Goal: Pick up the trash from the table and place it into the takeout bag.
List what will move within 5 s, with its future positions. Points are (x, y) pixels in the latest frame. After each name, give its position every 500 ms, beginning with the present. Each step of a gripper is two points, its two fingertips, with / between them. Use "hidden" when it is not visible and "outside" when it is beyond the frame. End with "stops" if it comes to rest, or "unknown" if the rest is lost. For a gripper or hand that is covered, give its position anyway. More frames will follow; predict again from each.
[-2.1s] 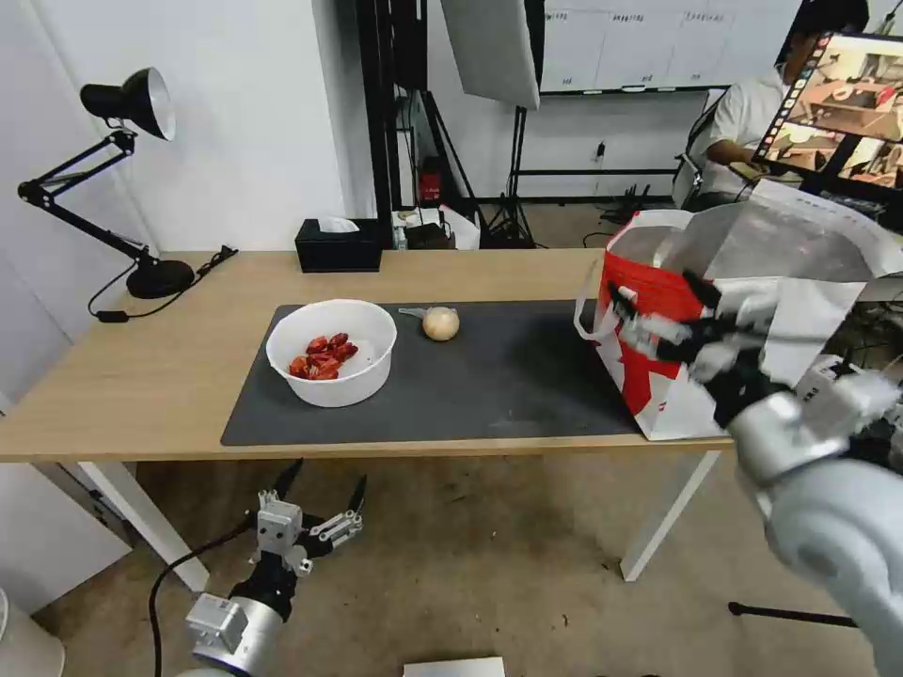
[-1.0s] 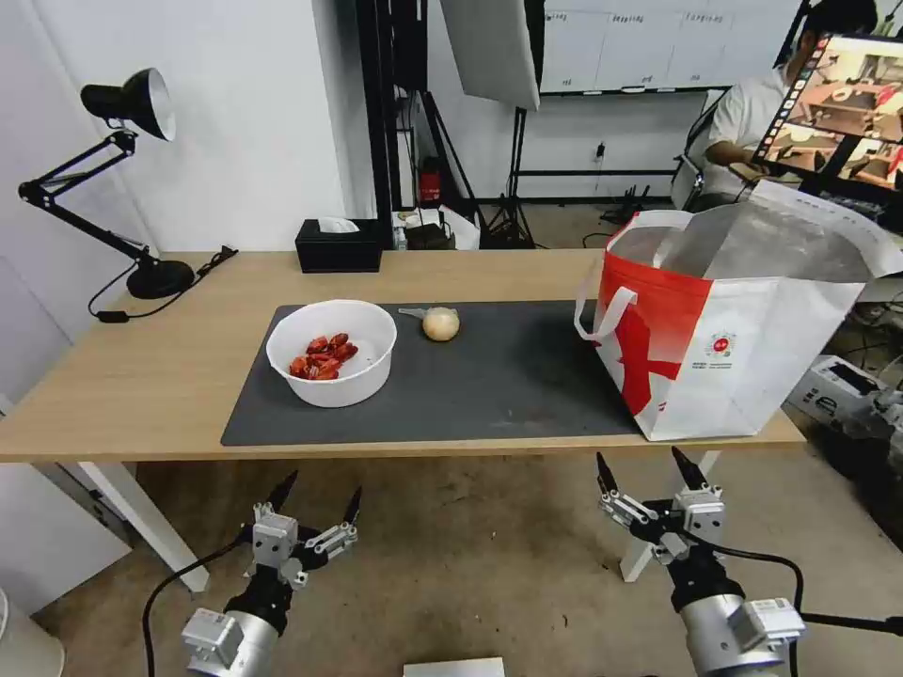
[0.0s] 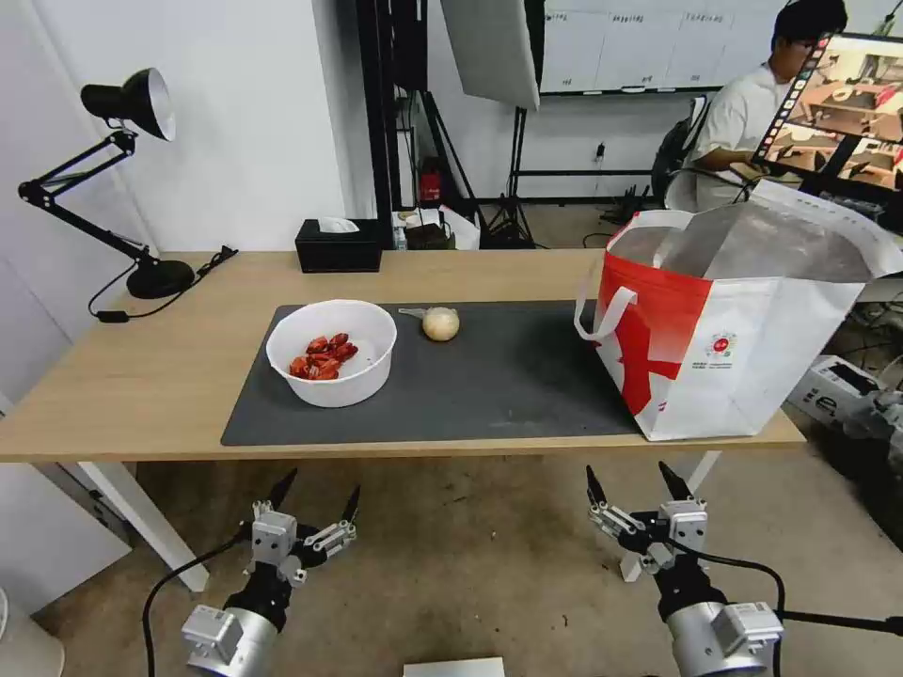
round beige bun in plastic wrap: (440, 323) (440, 323) (440, 323) (440, 323) (440, 323) (440, 323) (440, 323) (439, 323) (439, 323) (452, 309) (524, 269)
robot's left gripper: (293, 473)/(359, 488) (291, 473)/(358, 488) (290, 470)/(356, 485) (289, 469)/(357, 483) (283, 472)/(351, 485) (276, 477)/(343, 489) (273, 479)/(339, 490) stops
robot's right gripper: (661, 466)/(590, 469) (659, 466)/(588, 470) (629, 430)/(561, 440) (560, 367)/(501, 386) (527, 320)/(473, 335) (489, 303)/(441, 314) (463, 296)/(418, 308) (459, 304)/(415, 317) (456, 311)/(421, 322) (446, 315)/(437, 318) (492, 249)/(487, 251)

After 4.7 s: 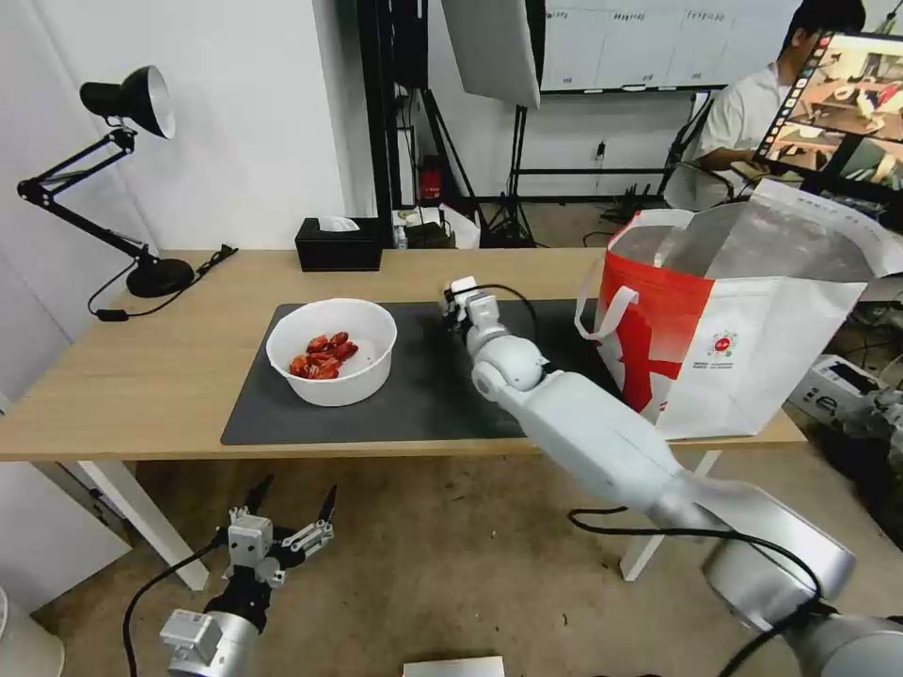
round beige bun in plastic wrap: (457, 303) (569, 247) (681, 190) (725, 197) (721, 216) hidden hidden hidden hidden hidden hidden
robot's left gripper: (269, 479)/(335, 489) (270, 475)/(337, 486) (283, 475)/(350, 489) (289, 473)/(357, 487) stops
robot's right gripper: (451, 300)/(445, 301) (529, 209)/(524, 211) (697, 140)/(690, 141) (726, 195)/(717, 196) (754, 201)/(700, 211) (765, 206)/(682, 220) (742, 210)/(660, 220) (682, 330)/(609, 338) (675, 417)/(605, 419) (669, 439)/(602, 441) (661, 455)/(597, 456)

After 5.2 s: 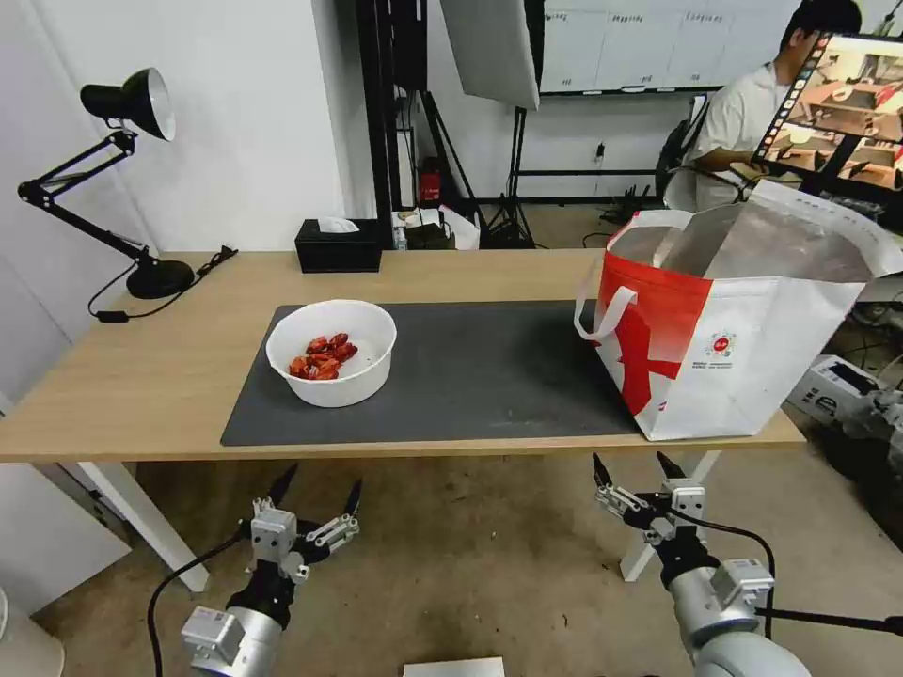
white plastic bowl with crayfish shells: (332, 353) (332, 353) (332, 353) (332, 353) (332, 353) (334, 354) (340, 358) (342, 348) (330, 305) (336, 284) (393, 265)
robot's left gripper: (293, 469)/(361, 482) (258, 413)/(328, 423) (240, 363)/(302, 364) (251, 339)/(304, 337) (254, 351)/(301, 341) (266, 354)/(308, 344) (284, 345)/(301, 341) (294, 345)/(294, 345) (271, 281)/(271, 281) (264, 267)/(264, 267) (299, 247)/(299, 247)

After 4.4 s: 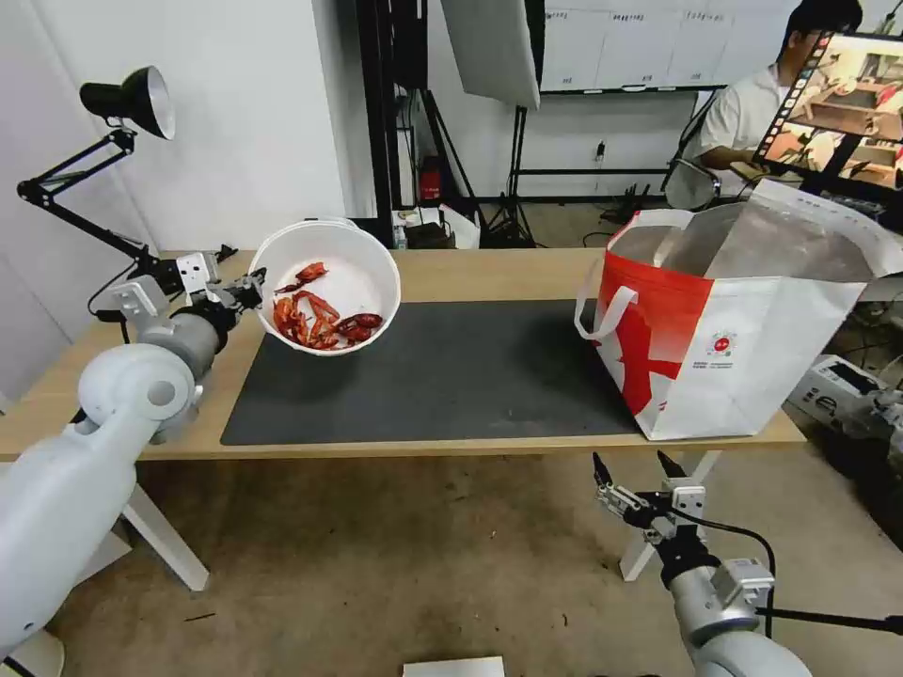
white plastic bowl with crayfish shells: (325, 288) (382, 269) (439, 249) (498, 223) (559, 165) (648, 140) (685, 163) (699, 198) (706, 234) (714, 270) hidden
robot's left gripper: (261, 267)/(261, 267) (289, 251)/(290, 251) (355, 221)/(355, 221) (432, 204)/(432, 204) (484, 144)/(484, 144) (554, 110)/(554, 110) (621, 132)/(621, 132) (642, 161)/(642, 161) (659, 192)/(659, 192) (656, 229)/(656, 229) (656, 245)/(656, 245)

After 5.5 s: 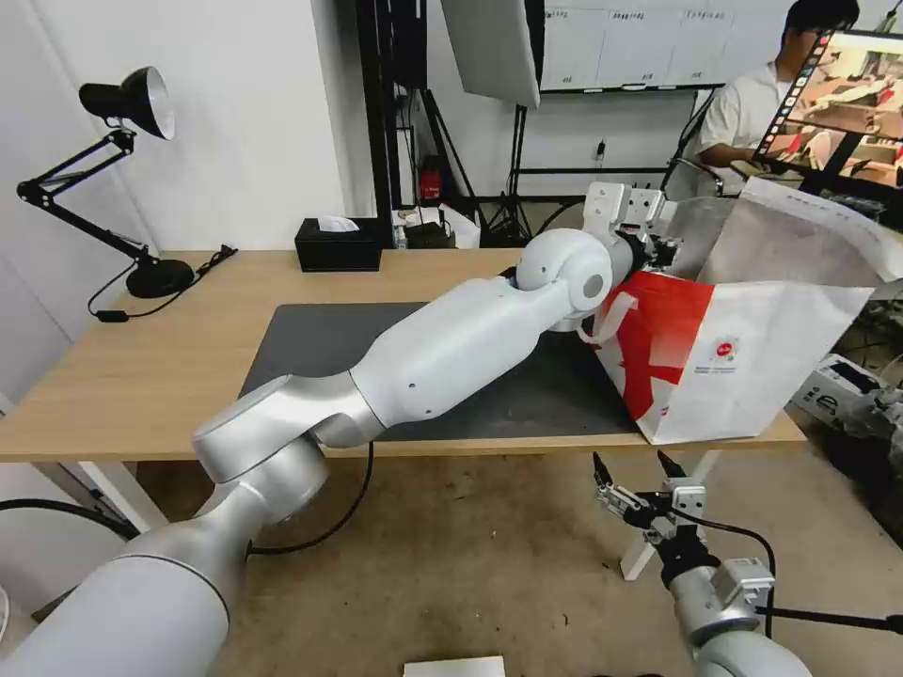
robot's left gripper: (656, 240)/(675, 243) (649, 220)/(710, 227) (570, 182)/(640, 184) (509, 208)/(573, 210) (437, 238)/(494, 247) (371, 291)/(425, 311) (317, 343)/(371, 368) (253, 374)/(318, 388) (190, 424)/(266, 421) (188, 460)/(262, 455) (190, 466)/(264, 461)

